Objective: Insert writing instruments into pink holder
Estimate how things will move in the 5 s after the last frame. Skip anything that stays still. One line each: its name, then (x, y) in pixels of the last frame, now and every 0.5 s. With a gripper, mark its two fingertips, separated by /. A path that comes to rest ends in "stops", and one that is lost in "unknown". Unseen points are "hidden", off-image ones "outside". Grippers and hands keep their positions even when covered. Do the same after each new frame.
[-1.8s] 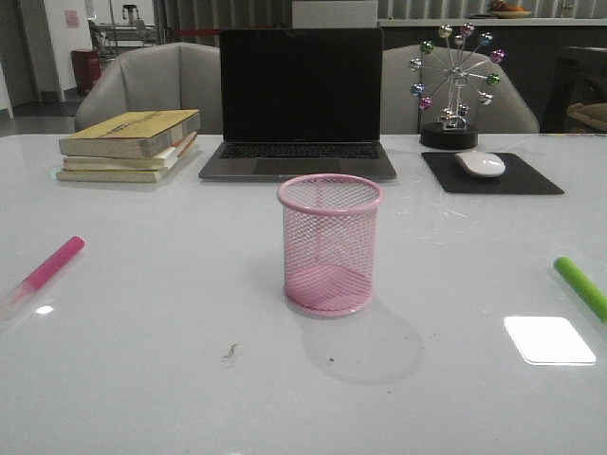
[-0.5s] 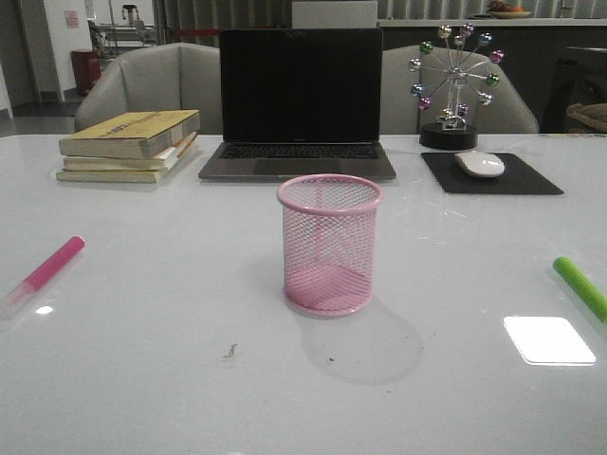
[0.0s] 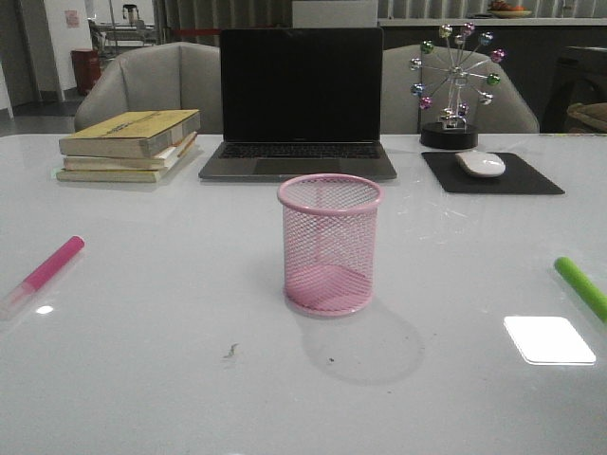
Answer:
green marker pen: (587, 294) (587, 294) (587, 294) (592, 295) (603, 286) (602, 227) (443, 103) (349, 113) (324, 221) stops
robot's right gripper: outside outside (604, 233)/outside (564, 265)/outside (585, 276)/outside (576, 208)/(605, 206) outside (316, 59)/(344, 56) (314, 70)/(368, 62) (582, 14)/outside outside

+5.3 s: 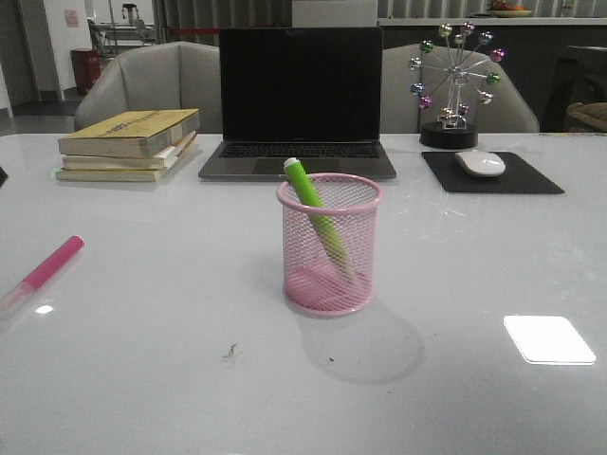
pink marker pen: (41, 276) (41, 276) (36, 278) (31, 280) (32, 243) (111, 166) (305, 65) (333, 164) (349, 224) stops
robot's left gripper: outside (33, 233)/(81, 237) (59, 249)/(88, 252) (55, 255)/(75, 258) (53, 257)/(70, 260) (111, 99)/(129, 103) outside (351, 104)/(377, 111) (339, 57)/(383, 68) outside outside

